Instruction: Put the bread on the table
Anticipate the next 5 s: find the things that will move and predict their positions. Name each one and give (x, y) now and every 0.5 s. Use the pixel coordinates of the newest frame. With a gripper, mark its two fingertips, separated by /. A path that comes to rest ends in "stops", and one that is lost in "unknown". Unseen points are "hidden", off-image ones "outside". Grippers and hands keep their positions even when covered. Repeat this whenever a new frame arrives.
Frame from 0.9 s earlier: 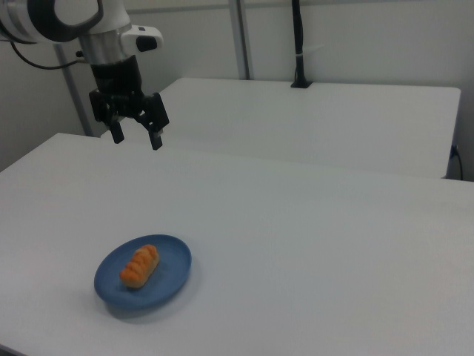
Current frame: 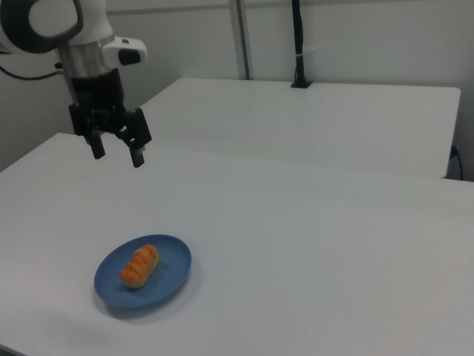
golden bread roll: (140, 266) (140, 266) (140, 266) (140, 266) (140, 266) (141, 267) (143, 266) (139, 249) (134, 231) (116, 200) (98, 169)
gripper: (139, 163)/(104, 156) (140, 187)/(105, 180) (147, 231)/(113, 225) (155, 254)/(125, 246) (155, 262)/(126, 254) (159, 272)/(132, 264) (153, 273)/(140, 269) (152, 270)/(140, 267) (145, 237)/(132, 234) (140, 182)/(127, 180) (108, 174)/(96, 172)

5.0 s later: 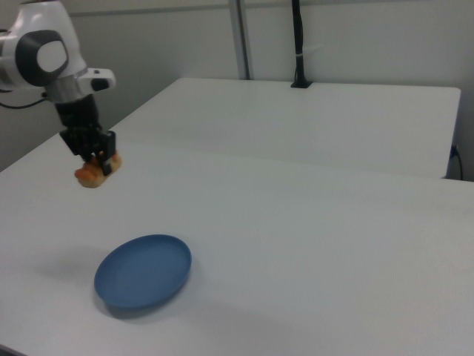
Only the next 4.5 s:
golden bread roll: (98, 168) (60, 181) (44, 197) (27, 212) (12, 227) (10, 228) stops
gripper: (109, 173)/(97, 172) (70, 186)/(59, 184) (47, 206)/(39, 202) (40, 215)/(31, 211) (19, 230)/(9, 227) (14, 234)/outside (13, 228)/outside (32, 181)/(8, 177) (102, 152)/(74, 149) (151, 145)/(119, 140)

